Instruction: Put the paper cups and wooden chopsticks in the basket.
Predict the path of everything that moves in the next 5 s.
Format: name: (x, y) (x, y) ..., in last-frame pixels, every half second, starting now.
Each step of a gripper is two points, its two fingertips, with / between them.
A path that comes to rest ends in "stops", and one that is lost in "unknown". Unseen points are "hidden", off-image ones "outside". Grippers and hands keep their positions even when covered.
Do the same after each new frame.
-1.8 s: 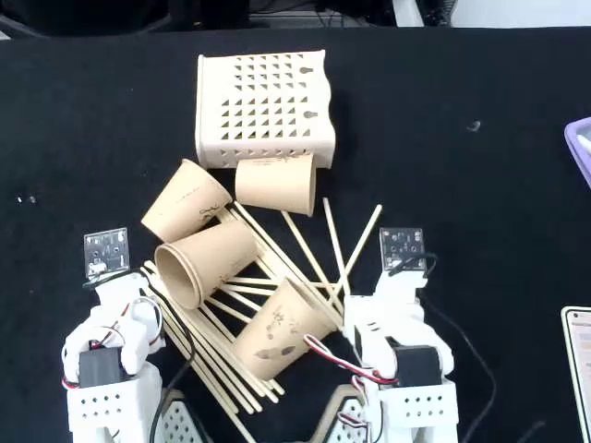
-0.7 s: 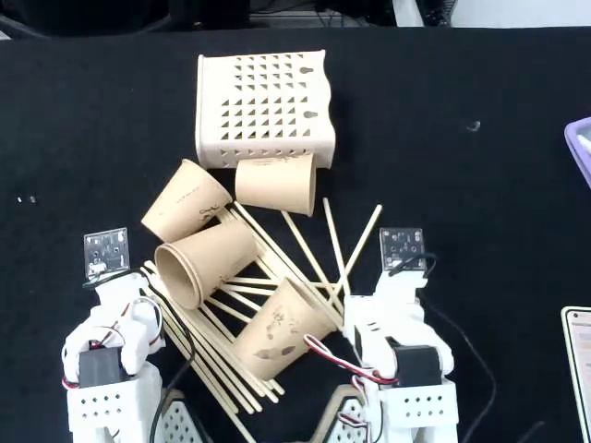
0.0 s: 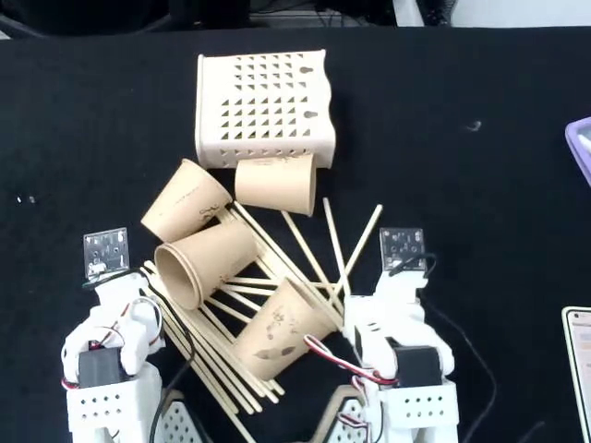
beige plastic basket: (264, 110) (264, 110) (264, 110) (264, 110) (264, 110) (264, 110) (255, 107) (210, 96) (155, 84) (141, 83) (141, 83)
left gripper: (122, 309)/(135, 309) (122, 309)/(135, 309) (42, 275)/(47, 262) (24, 203)/(52, 188) (87, 151)/(143, 139) (139, 128)/(191, 113) (160, 119)/(194, 101) (157, 133)/(169, 117) (94, 112)/(118, 91) (47, 82)/(87, 50) (98, 99)/(128, 68)
right gripper: (380, 309)/(392, 309) (380, 309)/(392, 309) (407, 229)/(421, 227) (420, 170)/(436, 167) (388, 159)/(406, 157) (369, 176)/(387, 176) (367, 188)/(385, 188) (363, 190)/(382, 190) stops

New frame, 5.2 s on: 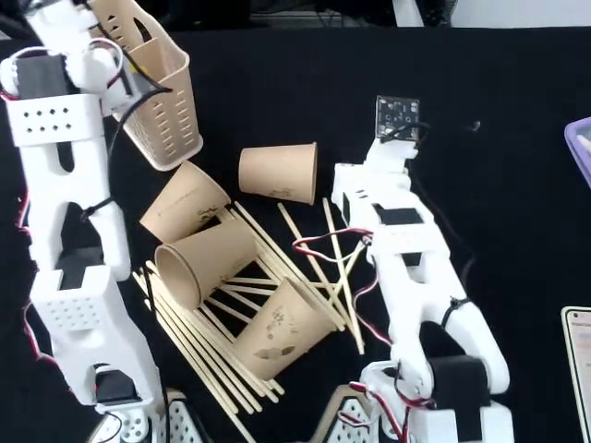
beige plastic basket: (141, 83) (141, 83) (134, 85) (233, 85) (235, 94) (219, 90) (220, 89) (221, 88) (221, 88) (220, 88) (227, 94)
left gripper: (118, 106)/(144, 76) (125, 111)/(158, 72) (129, 103)/(141, 90) (196, 100)/(209, 92) (205, 100)/(223, 94) (175, 88)/(211, 65) (165, 95)/(197, 69) (154, 102)/(184, 73) (157, 99)/(185, 64) (169, 102)/(187, 79) (173, 102)/(191, 81)

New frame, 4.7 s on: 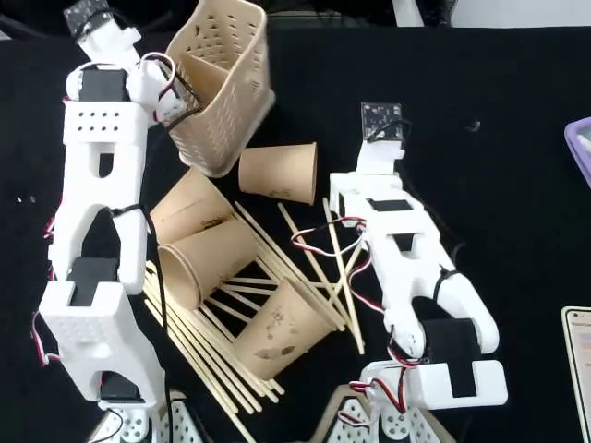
beige plastic basket: (220, 88) (231, 98) (243, 109) (243, 109) (231, 114) (229, 113) stops
brown paper cup: (279, 173) (280, 176) (282, 179) (282, 179) (280, 184) (280, 184) (281, 184) (281, 184) (281, 184) (278, 183) (325, 147)
brown paper cup: (188, 209) (187, 208) (186, 207) (186, 207) (176, 206) stops
left gripper: (175, 106)/(187, 92) (171, 99)/(193, 73) (166, 92)/(198, 54) (174, 104)/(187, 96) (160, 103)/(174, 95) (151, 93)/(173, 70) (143, 83)/(173, 44) (69, 83)/(103, 54) (69, 166)/(102, 141) (103, 242)/(127, 219) (109, 243)/(129, 224)
right gripper: (354, 194)/(372, 194) (354, 194)/(372, 194) (354, 194)/(372, 194) (328, 205)/(349, 200) (328, 204)/(349, 199) (328, 204)/(350, 200) (328, 204)/(351, 200) (309, 205)/(337, 198) (307, 202)/(334, 198) (307, 197)/(319, 195) (319, 159)/(331, 155)

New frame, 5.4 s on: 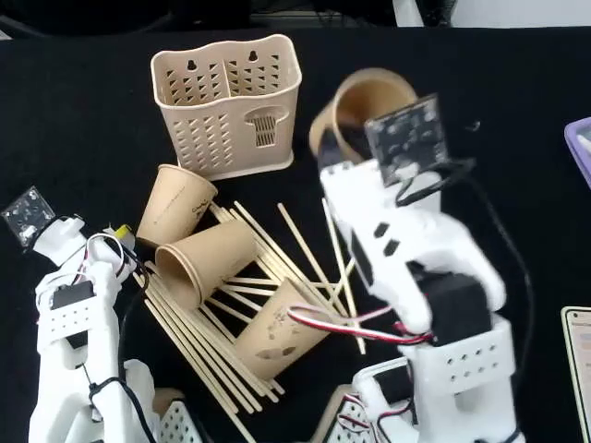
beige plastic basket: (228, 107) (228, 107) (228, 107) (228, 107) (228, 107) (228, 107) (228, 107) (228, 107) (228, 108) (220, 110) (198, 114)
brown paper cup: (363, 118) (326, 91) (288, 64) (265, 56) (261, 77) (260, 86) (260, 86) (260, 86) (260, 87) (253, 89) (234, 92)
brown paper cup: (176, 206) (176, 206) (176, 206) (176, 206) (176, 206) (176, 206) (176, 206) (176, 206) (176, 206) (174, 208) (166, 215)
right gripper: (328, 127)/(340, 124) (290, 96)/(302, 92) (252, 65)/(265, 60) (238, 52)/(253, 46) (259, 66)/(282, 59) (282, 72)/(307, 66) (306, 72)/(329, 69) (295, 76)/(320, 72) (278, 81)/(304, 76) (272, 87)/(294, 81) (268, 92)/(284, 87)

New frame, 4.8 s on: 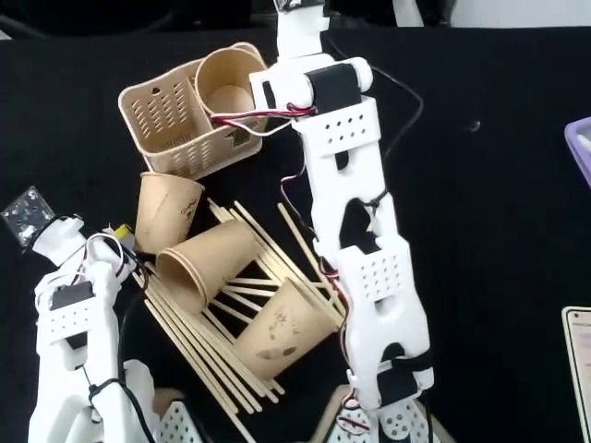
beige plastic basket: (196, 113) (202, 117) (207, 125) (223, 129) (232, 129) (231, 121) stops
brown paper cup: (232, 91) (238, 94) (246, 106) (260, 111) (268, 109) (263, 98) stops
nested brown paper cups: (207, 265) (207, 266) (207, 266) (207, 266) (207, 266) (207, 266) (207, 266) (207, 266) (214, 265) (245, 261) (274, 184)
left gripper: (113, 245)/(130, 228) (113, 245)/(130, 228) (113, 245)/(130, 228) (113, 245)/(130, 228) (113, 245)/(130, 228) (113, 245)/(130, 228) (90, 249)/(107, 233) (76, 252)/(92, 236) stops
right gripper: (266, 92)/(283, 88) (270, 91)/(285, 87) (274, 105)/(288, 102) (288, 111)/(302, 110) (294, 111)/(311, 109) (290, 96)/(316, 90) (243, 212)/(267, 194) (208, 284)/(232, 260) (213, 280)/(230, 263) (256, 250)/(268, 241) (298, 153)/(311, 147)

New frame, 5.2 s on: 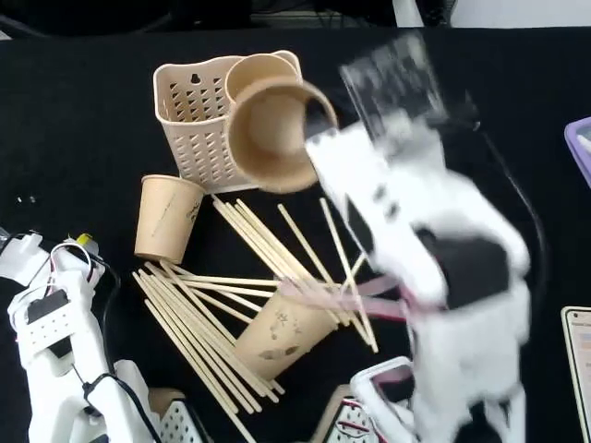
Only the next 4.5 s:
nested brown paper cups: (282, 135) (251, 66) (265, 73) (262, 90) stops
brown paper cup: (284, 330) (284, 330) (284, 330) (284, 332) (280, 337) (277, 343) (274, 348) stops
right gripper: (312, 99)/(327, 93) (279, 42)/(293, 37) (297, 57)/(316, 51) (310, 95)/(338, 85) (305, 175)/(330, 161) (300, 255)/(322, 237) (295, 322)/(316, 300) (295, 335)/(316, 311) (295, 333)/(315, 311) (294, 331)/(309, 313)

